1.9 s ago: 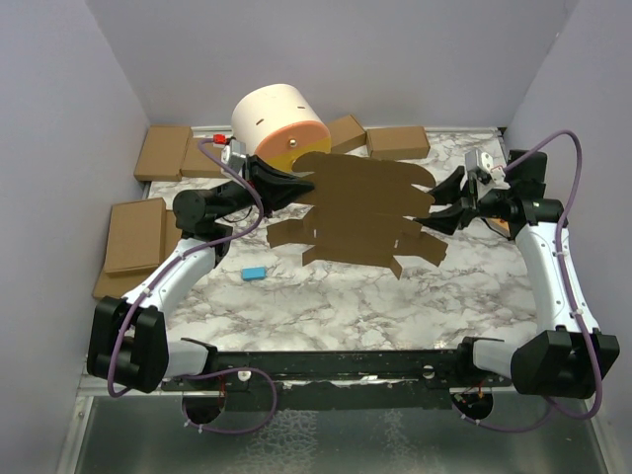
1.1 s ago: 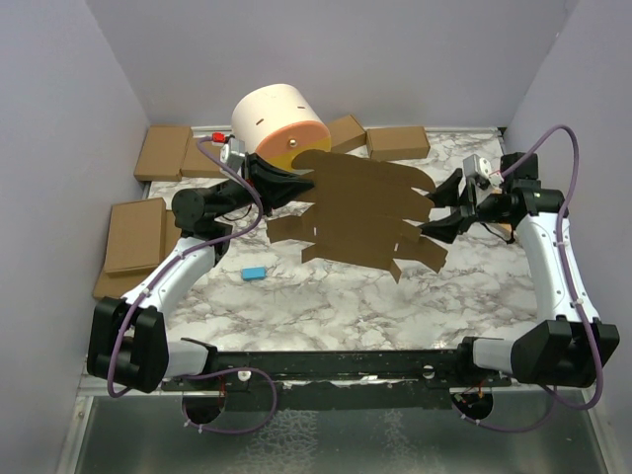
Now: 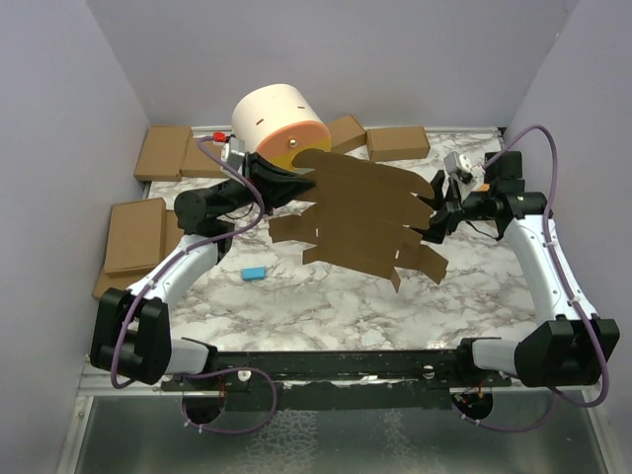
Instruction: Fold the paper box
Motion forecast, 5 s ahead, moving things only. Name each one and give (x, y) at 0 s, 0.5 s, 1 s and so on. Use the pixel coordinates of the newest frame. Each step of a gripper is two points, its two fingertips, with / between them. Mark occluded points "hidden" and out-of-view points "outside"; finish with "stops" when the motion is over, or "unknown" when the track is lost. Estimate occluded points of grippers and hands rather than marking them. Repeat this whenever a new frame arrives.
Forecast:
brown cardboard box blank: (361, 215) (354, 208) (355, 210) (355, 209) (355, 208) (354, 208) (355, 208) (355, 204) (348, 204) (345, 207) (355, 218)
robot's left gripper: (313, 180)/(313, 180) (306, 175)/(306, 175) (306, 176)/(306, 176) (307, 177)/(307, 177) (307, 176)/(307, 176) (307, 174)/(307, 174) (306, 175)/(306, 175) (306, 176)/(306, 176) (304, 179)/(304, 179) (313, 189)/(313, 189) (328, 196)/(328, 196)
robot's right gripper: (401, 230)/(399, 210) (404, 233)/(403, 209) (402, 231)/(400, 211) (401, 237)/(397, 211) (391, 240)/(387, 221) (388, 234)/(386, 221) (386, 220)/(386, 219) (388, 220)/(388, 217) (409, 219)/(414, 184) (417, 189)/(425, 145) (394, 200)/(398, 165)

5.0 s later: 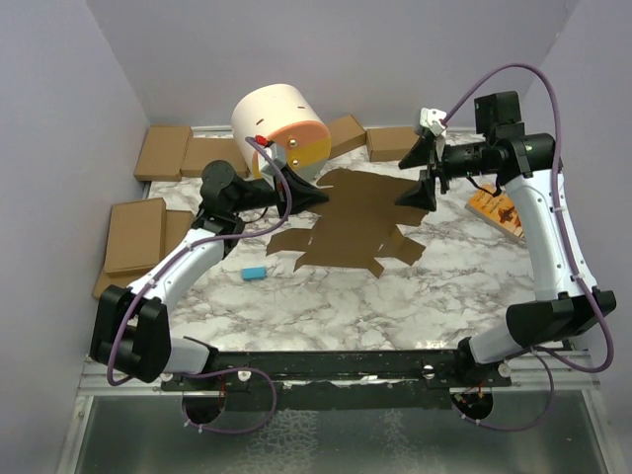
brown cardboard box blank: (355, 218) (355, 218) (356, 218) (355, 219) (359, 215) (367, 196) (369, 188) (372, 203) (378, 230) (377, 209) (376, 130)
robot's left gripper: (328, 195)/(328, 195) (328, 194)/(328, 194) (328, 194)/(328, 194) (324, 192)/(324, 192) (322, 190)/(322, 190) (249, 179)/(274, 192) (226, 186)/(235, 185) (235, 192)/(242, 192) (248, 200)/(258, 201) (269, 209)/(283, 211) (259, 211)/(272, 212)
robot's right gripper: (394, 201)/(398, 167) (395, 208)/(397, 195) (397, 207)/(398, 198) (397, 207)/(398, 200) (397, 205)/(397, 203) (419, 179)/(419, 177) (421, 172)/(421, 169) (414, 198)/(414, 197) (416, 209)/(416, 208) (417, 202)/(418, 200) (426, 136)/(427, 134)

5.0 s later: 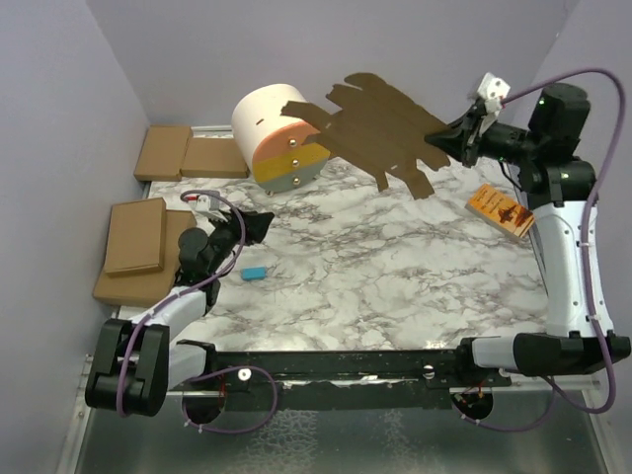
brown cardboard box blank: (376, 129) (357, 129) (353, 134) (353, 134) (356, 133) (359, 171) (362, 219) (362, 225) (360, 232) stops
robot's left gripper: (259, 212)/(273, 213) (272, 186)/(279, 190) (288, 191)/(302, 210) (302, 182)/(313, 201) (308, 184)/(308, 184) (333, 203)/(333, 203) (327, 243)/(327, 243) (326, 247)/(329, 245) (322, 251)/(336, 245) (317, 240)/(334, 237) (308, 244)/(320, 242)
robot's right gripper: (425, 137)/(426, 135) (429, 125)/(429, 122) (429, 128)/(429, 126) (429, 129)/(429, 127) (427, 131)/(427, 129) (413, 192)/(414, 191) (405, 230)/(406, 229) (404, 237)/(405, 236) stops

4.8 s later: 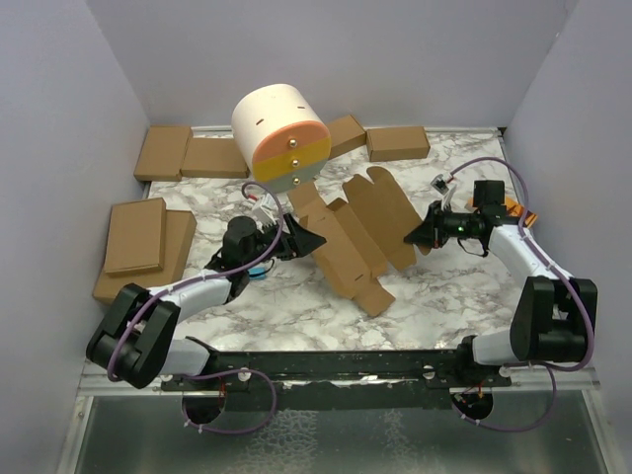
robot's left gripper: (311, 241)/(325, 239) (307, 242)/(316, 241) (312, 244)/(315, 244) (288, 245)/(290, 245) (288, 251)/(290, 251) (303, 239)/(308, 239) (308, 239)/(316, 240) (308, 242)/(315, 243) (308, 251)/(315, 252) (310, 257)/(316, 256) (312, 259)/(318, 257)

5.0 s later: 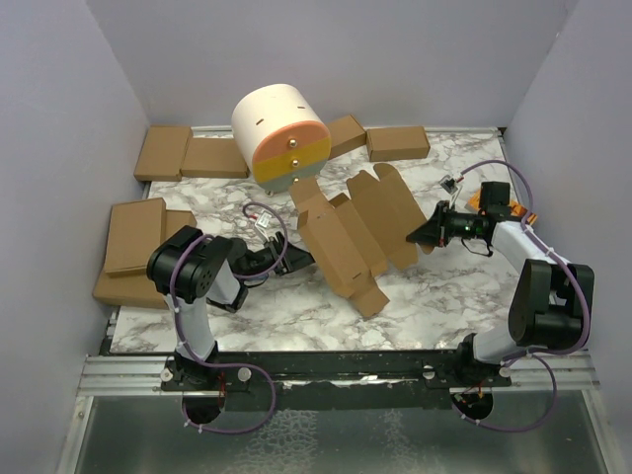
brown cardboard box blank: (358, 232) (359, 233) (362, 233) (360, 235) (359, 236) (360, 235) (361, 234) (361, 232) (360, 232) (358, 232) (361, 215)
robot's left gripper: (313, 259)/(319, 257) (313, 256)/(318, 255) (320, 254)/(325, 253) (317, 245)/(325, 243) (315, 246)/(322, 245) (315, 250)/(322, 249) (318, 249)/(324, 247) (317, 247)/(325, 243) (316, 246)/(326, 242) (309, 251)/(320, 247) (305, 252)/(316, 249)
robot's right gripper: (408, 237)/(408, 236) (408, 237)/(408, 237) (406, 239)/(406, 239) (402, 242)/(402, 242) (402, 243)/(403, 242) (403, 241)/(404, 240) (403, 241)/(404, 241) (403, 241)/(404, 241) (400, 243)/(400, 242) (404, 238)/(405, 237) (410, 221)/(411, 220)

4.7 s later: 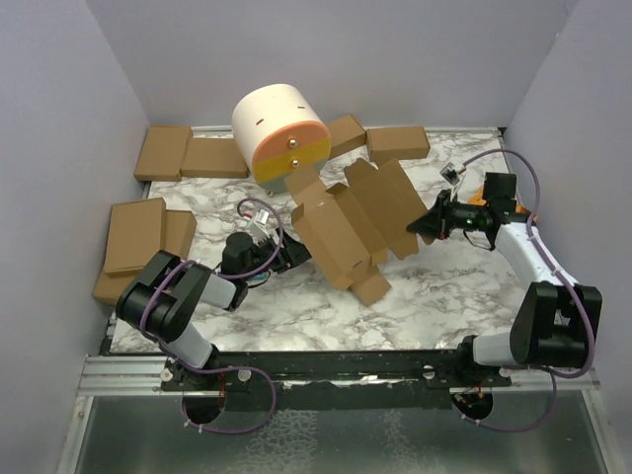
brown cardboard box blank: (359, 221) (362, 209) (360, 196) (356, 189) (355, 193) (353, 210) (351, 215) (351, 211) (351, 211) (350, 221) (348, 231)
robot's left gripper: (306, 254)/(317, 250) (302, 250)/(313, 247) (283, 243)/(302, 250) (277, 205)/(298, 218) (300, 208)/(300, 208) (313, 216)/(313, 216) (315, 228)/(315, 228) (313, 235)/(313, 235) (314, 243)/(314, 243) (317, 227)/(317, 227) (321, 260)/(321, 260)
robot's right gripper: (408, 227)/(409, 226) (412, 219)/(413, 218) (414, 206)/(415, 205) (416, 200)/(417, 198) (417, 201)/(417, 199) (391, 231)/(391, 230) (391, 227)/(391, 225) (398, 218)/(399, 217) (402, 215)/(403, 213) (405, 184)/(406, 183) (396, 219)/(397, 218)

